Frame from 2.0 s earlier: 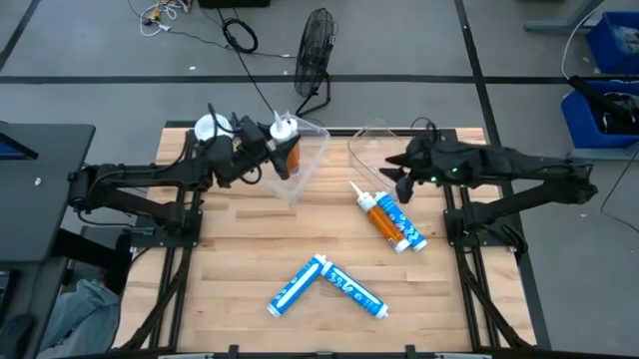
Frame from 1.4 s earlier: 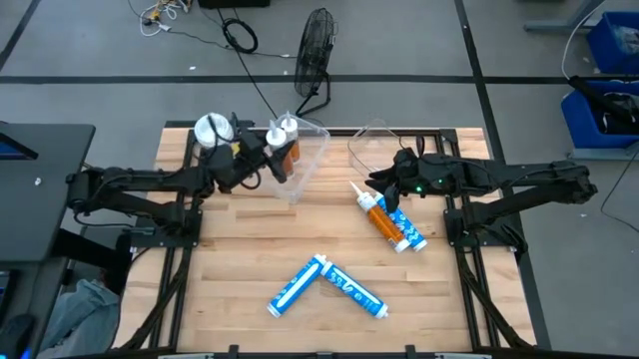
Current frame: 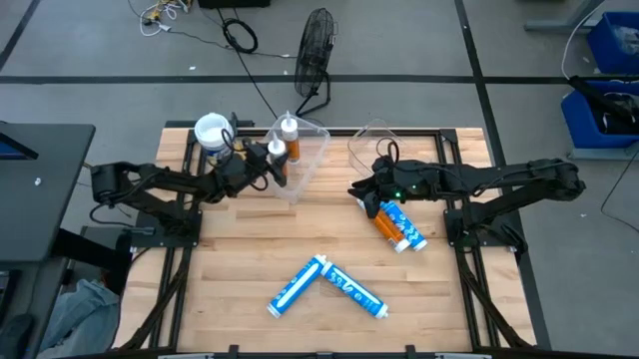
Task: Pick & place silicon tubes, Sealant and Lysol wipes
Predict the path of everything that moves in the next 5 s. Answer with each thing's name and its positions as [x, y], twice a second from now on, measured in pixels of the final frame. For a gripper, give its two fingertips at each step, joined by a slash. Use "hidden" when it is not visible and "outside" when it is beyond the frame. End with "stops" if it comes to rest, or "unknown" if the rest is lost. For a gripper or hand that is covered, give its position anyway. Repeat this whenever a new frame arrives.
orange sealant tube with white nozzle: [382, 220] [382, 220] [382, 220] [382, 220] [382, 220] [382, 220] [382, 220] [382, 220] [382, 220] [378, 224] [373, 229]
robot's left gripper: [283, 141]/[292, 150] [285, 143]/[294, 152] [284, 142]/[295, 154] [281, 137]/[295, 151] [272, 125]/[288, 140] [250, 114]/[268, 129] [271, 134]/[286, 154] [284, 161]/[299, 183] [280, 165]/[296, 187] stops
robot's right gripper: [349, 191]/[353, 185] [349, 190]/[353, 185] [349, 190]/[353, 185] [349, 190]/[353, 185] [349, 190]/[353, 185] [354, 183]/[359, 178] [363, 205]/[372, 197] [369, 216]/[382, 206] [372, 221]/[386, 211] [371, 230]/[382, 222] [369, 237]/[378, 229]

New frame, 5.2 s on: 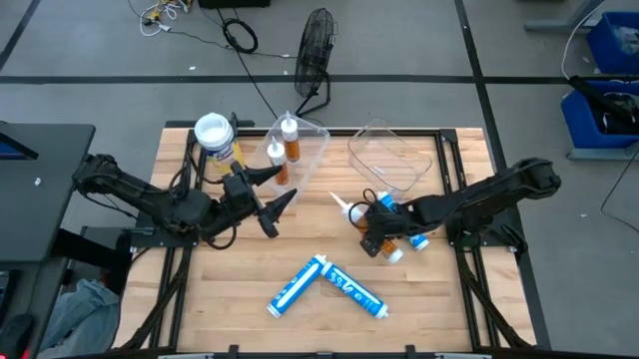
orange sealant tube with white nozzle: [370, 230] [354, 196] [341, 177] [336, 181] [332, 187] [327, 189] [326, 187] [326, 186] [326, 185] [324, 181] [317, 162]
robot's left gripper: [284, 167]/[297, 190] [284, 161]/[294, 180] [299, 158]/[303, 172] [321, 161]/[323, 176] [322, 156]/[323, 171] [323, 157]/[323, 173] [323, 160]/[323, 172] [323, 160]/[323, 172] [322, 159]/[322, 172] [322, 158]/[322, 173] [313, 142]/[319, 158]
robot's right gripper: [364, 236]/[372, 228] [353, 204]/[360, 194] [340, 185]/[344, 173] [331, 192]/[334, 181] [330, 197]/[331, 185] [323, 202]/[325, 190] [322, 198]/[324, 186] [322, 198]/[324, 185] [322, 199]/[324, 182] [323, 196]/[323, 179] [367, 172]/[366, 155]

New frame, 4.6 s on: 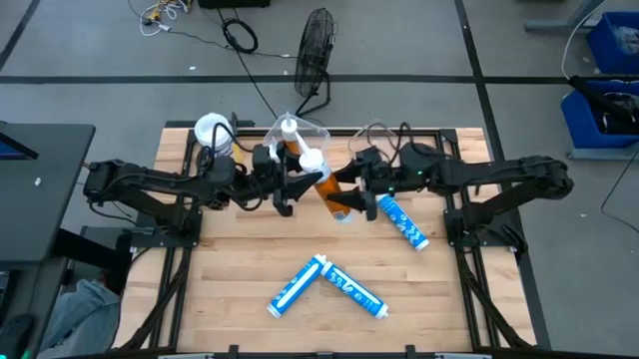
orange sealant tube with white nozzle: [323, 181] [316, 158] [308, 155] [300, 153] [297, 159] [296, 166] [296, 168] [296, 170] [296, 170] [293, 168] [291, 167]
robot's left gripper: [321, 157]/[322, 172] [309, 137]/[317, 151] [294, 137]/[309, 147] [296, 130]/[311, 138] [289, 142]/[304, 147] [291, 151]/[305, 155] [289, 154]/[304, 158] [287, 155]/[306, 159] [289, 154]/[309, 161] [285, 147]/[306, 154] [277, 138]/[300, 148]
robot's right gripper: [327, 195]/[326, 178] [375, 167]/[375, 151] [373, 167]/[375, 152] [362, 175]/[365, 161] [360, 176]/[363, 162] stops

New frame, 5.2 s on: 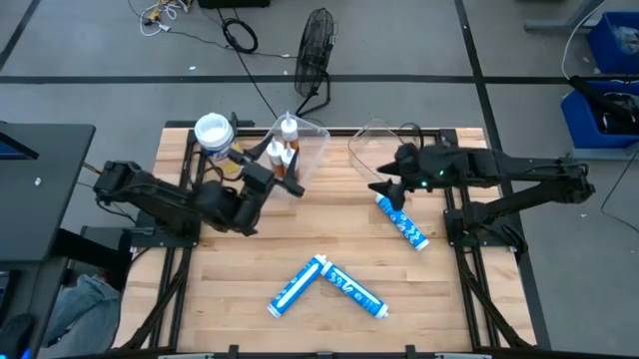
blue silicone tube: [402, 221] [402, 221] [402, 221] [400, 222] [399, 224] [394, 226] [385, 228] [374, 220] [363, 201] [361, 193] [358, 185]
robot's left gripper: [275, 134]/[299, 148] [285, 150]/[308, 167] [287, 163]/[309, 180] [287, 163]/[309, 180] [287, 162]/[309, 179] [288, 163]/[309, 180] [288, 163]/[309, 180] [288, 163]/[308, 179] [305, 165]/[316, 179] [320, 170]/[328, 181] [334, 165]/[339, 178]
robot's right gripper: [368, 186]/[377, 171] [404, 204]/[421, 193] [402, 231]/[417, 221] [402, 236]/[417, 227] [404, 239]/[413, 233] [400, 244]/[408, 237] [393, 247]/[400, 239] [382, 240]/[388, 231] [369, 223]/[374, 213] [360, 209]/[363, 198] [359, 208]/[361, 198]

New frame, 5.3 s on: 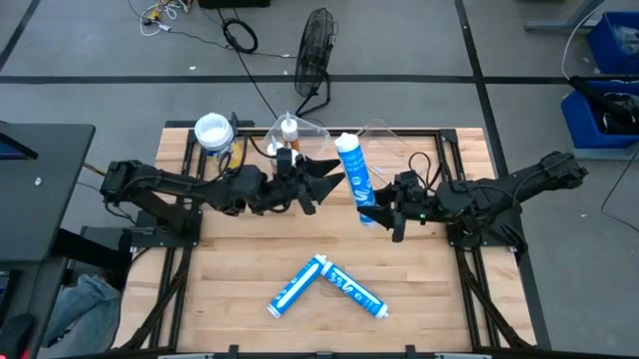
blue silicone tube: [356, 179] [351, 184] [345, 185] [345, 185] [345, 185] [345, 184] [345, 174] [346, 169] [346, 176] [345, 175] [350, 188]
robot's left gripper: [340, 162]/[345, 175] [342, 156]/[346, 170] [343, 155]/[346, 169] [344, 158]/[346, 168] [344, 158]/[346, 168] [344, 158]/[346, 170] [345, 163]/[347, 176] [356, 169]/[357, 180] [357, 173]/[358, 183] [357, 172]/[359, 185] [360, 184]/[362, 200]
robot's right gripper: [358, 207]/[360, 197] [356, 206]/[357, 196] [349, 213]/[351, 202] [349, 211]/[351, 200] [348, 211]/[351, 200] [348, 211]/[350, 201] [347, 200]/[348, 190] [346, 198]/[346, 188] [346, 200]/[346, 189] [357, 208]/[358, 189] [371, 184]/[370, 162]

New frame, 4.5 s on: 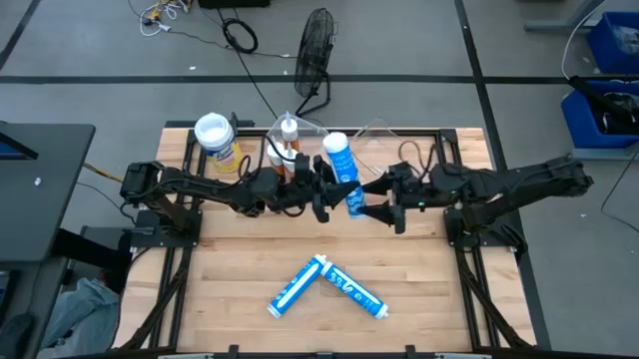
blue silicone tube: [345, 175] [350, 188] [351, 192] [351, 192] [351, 191] [352, 186] [353, 181] [362, 175] [384, 157] [387, 137] [386, 128]
robot's left gripper: [357, 172]/[359, 185] [360, 184]/[362, 200] [361, 189]/[362, 206] [361, 189]/[362, 206] [361, 188]/[362, 205] [361, 184]/[362, 202] [360, 180]/[362, 198] [358, 173]/[361, 192] [355, 169]/[357, 189] [354, 176]/[356, 197] [347, 179]/[350, 200]
robot's right gripper: [357, 208]/[358, 189] [371, 184]/[370, 162] [350, 191]/[347, 166] [338, 187]/[336, 167] [338, 185]/[337, 169] [350, 178]/[350, 162] [348, 173]/[348, 158] [353, 167]/[354, 151] [379, 149]/[385, 135] [378, 123]/[387, 112] [378, 114]/[389, 108]

